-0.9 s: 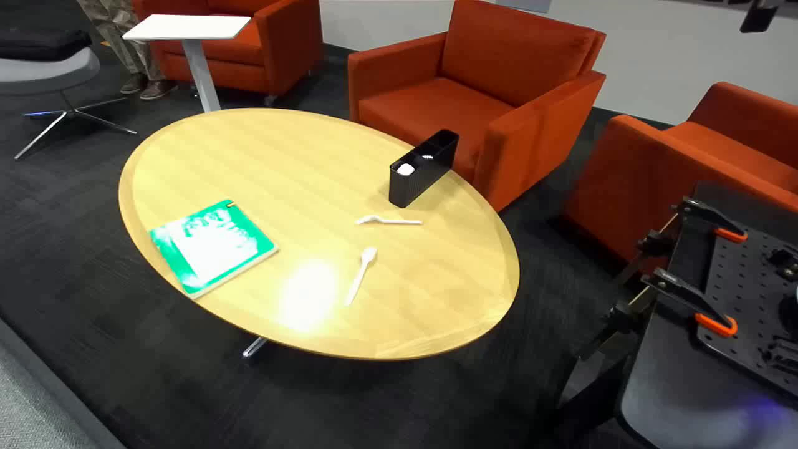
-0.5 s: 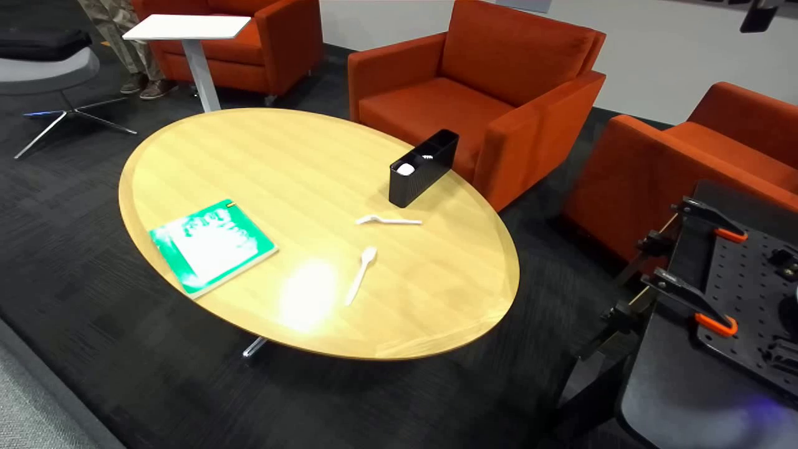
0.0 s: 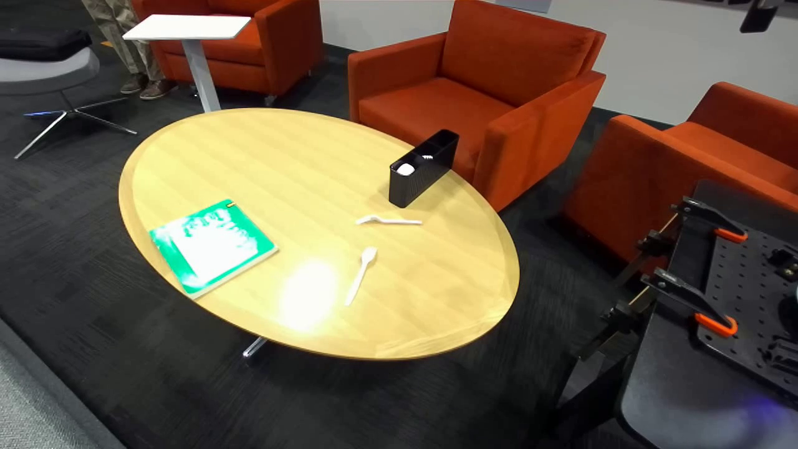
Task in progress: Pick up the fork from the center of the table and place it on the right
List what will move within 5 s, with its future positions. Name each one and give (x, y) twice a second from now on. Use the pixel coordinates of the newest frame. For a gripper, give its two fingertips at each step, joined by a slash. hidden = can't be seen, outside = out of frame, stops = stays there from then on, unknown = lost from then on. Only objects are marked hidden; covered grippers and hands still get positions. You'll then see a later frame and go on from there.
gripper: outside/(758, 25) outside/(671, 18) (508, 28)/(521, 59) (457, 69)/(472, 101) (446, 91)/(456, 121) (409, 150)/(413, 180) (389, 182)/(391, 210) (385, 201)/(386, 226) (386, 210)/(386, 235) (390, 211)/(387, 233) (386, 219)/(385, 227)

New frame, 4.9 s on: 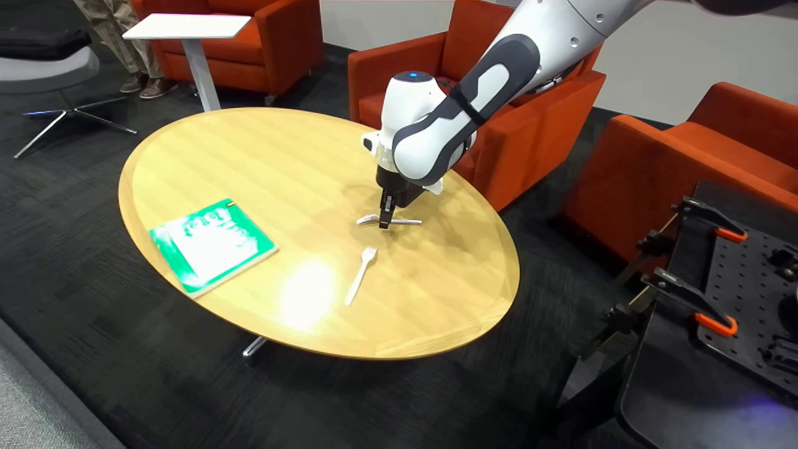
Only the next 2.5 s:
white plastic fork: (389, 221) (388, 223) (405, 229) (438, 242) (454, 245) (464, 246)
gripper: (387, 218)/(385, 228) (386, 223)/(386, 223) (401, 228)/(401, 228) (437, 243)/(437, 243) (465, 245)/(462, 251) (471, 200)/(460, 221)

